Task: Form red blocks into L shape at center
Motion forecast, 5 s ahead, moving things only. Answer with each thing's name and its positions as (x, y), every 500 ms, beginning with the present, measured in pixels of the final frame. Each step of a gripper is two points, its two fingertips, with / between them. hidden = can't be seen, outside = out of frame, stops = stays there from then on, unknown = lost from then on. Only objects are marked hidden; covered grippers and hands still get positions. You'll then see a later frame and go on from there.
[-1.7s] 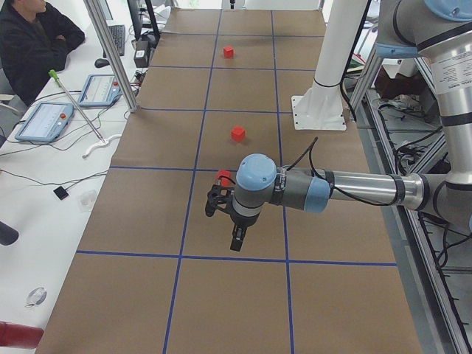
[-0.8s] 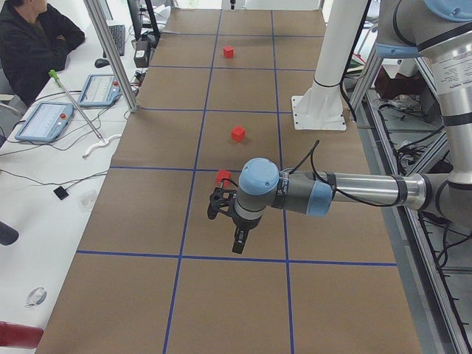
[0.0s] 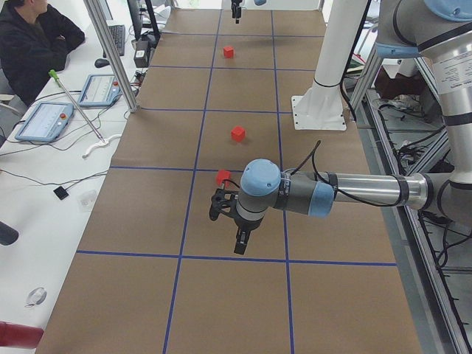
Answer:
red cube: (229, 52) (229, 52) (229, 52) (229, 52) (228, 52) (227, 52) (228, 67) (231, 89) (235, 100) (239, 105) (240, 106)
robot's right gripper: (237, 25)/(234, 20) (239, 36)/(234, 31) (234, 47)/(227, 41) (229, 54)/(223, 49) (230, 57)/(224, 51) (228, 57)/(225, 53) (223, 65)/(222, 61) (227, 91)/(228, 87) (231, 105)/(233, 101) (236, 110)/(237, 105) (237, 111)/(238, 106)

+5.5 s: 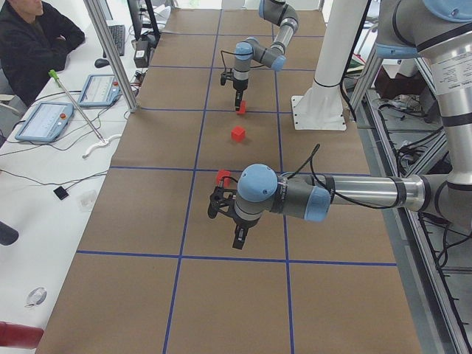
red cube: (238, 134) (238, 134) hidden hidden hidden hidden (238, 134) (238, 134) (238, 134) (238, 134) (233, 124)
robot's left gripper: (237, 242)/(244, 216) (237, 241)/(244, 215) (234, 233)/(240, 207) (221, 187)/(228, 165) (222, 145)/(231, 128) (224, 133)/(234, 120) (230, 136)/(240, 125) (233, 137)/(244, 126) (233, 138)/(243, 127) (234, 137)/(240, 130) (230, 129)/(236, 123)
robot's right gripper: (237, 112)/(238, 106) (237, 112)/(238, 107) (236, 112)/(238, 103) (233, 89)/(234, 82) (232, 67)/(233, 61) (232, 62)/(232, 55) stops

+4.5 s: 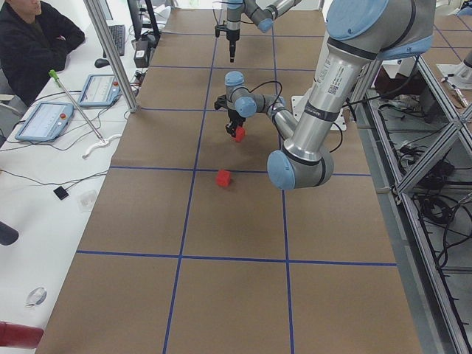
red cube: (238, 134) (233, 124) (227, 113) (222, 103) (227, 105) (229, 105) stops
robot's left gripper: (234, 137)/(240, 130) (230, 130)/(236, 124) (222, 114)/(226, 108) (219, 107)/(222, 102) (226, 109)/(228, 103) (227, 109)/(229, 103) stops

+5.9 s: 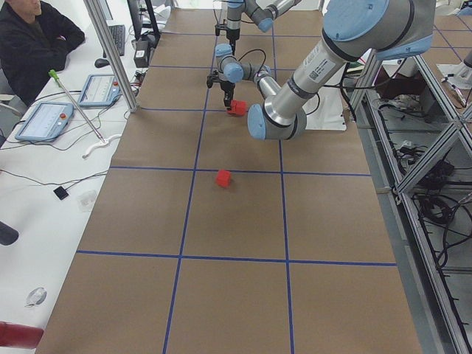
robot's left gripper: (230, 111)/(232, 105) (230, 112)/(232, 106) (231, 113)/(233, 105) (231, 108)/(233, 97) (227, 113)/(230, 100) (222, 149)/(229, 136) (219, 175)/(228, 161) (216, 181)/(224, 167) (216, 183)/(224, 169) (217, 183)/(223, 171) (221, 176)/(225, 167)

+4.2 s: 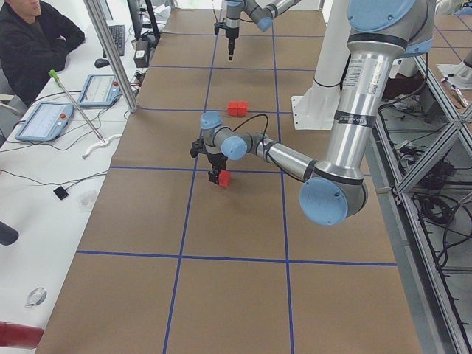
red cube: (223, 178) (225, 174) (226, 165) (226, 147) (226, 129) (226, 115) (227, 114) stops
robot's left gripper: (217, 184)/(224, 170) (218, 181)/(223, 172) (221, 172)/(223, 163) (222, 149)/(217, 142) (234, 127)/(225, 124) (231, 117)/(222, 116) (233, 115)/(224, 114) stops

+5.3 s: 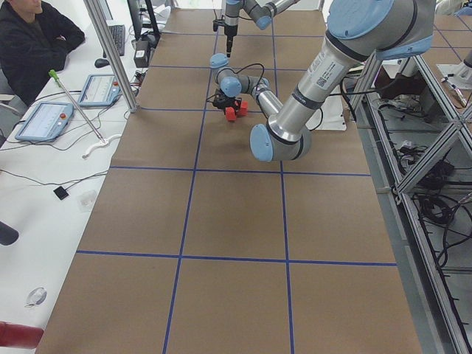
robot's left gripper: (236, 115)/(226, 114) (236, 114)/(226, 114) (236, 115)/(227, 114) (239, 113)/(223, 112) (238, 111)/(222, 109) (243, 126)/(227, 119) (230, 164)/(220, 148) (212, 218)/(210, 195) (208, 256)/(209, 229) (208, 260)/(209, 233) (207, 252)/(206, 226)
robot's right gripper: (228, 58)/(229, 51) (228, 58)/(229, 51) (228, 59)/(229, 51) (228, 59)/(229, 51) (228, 58)/(229, 51) (223, 49)/(224, 42) (223, 30)/(224, 24) (226, 17)/(226, 11) (226, 14)/(226, 9) (226, 16)/(226, 11) (225, 12)/(225, 7)

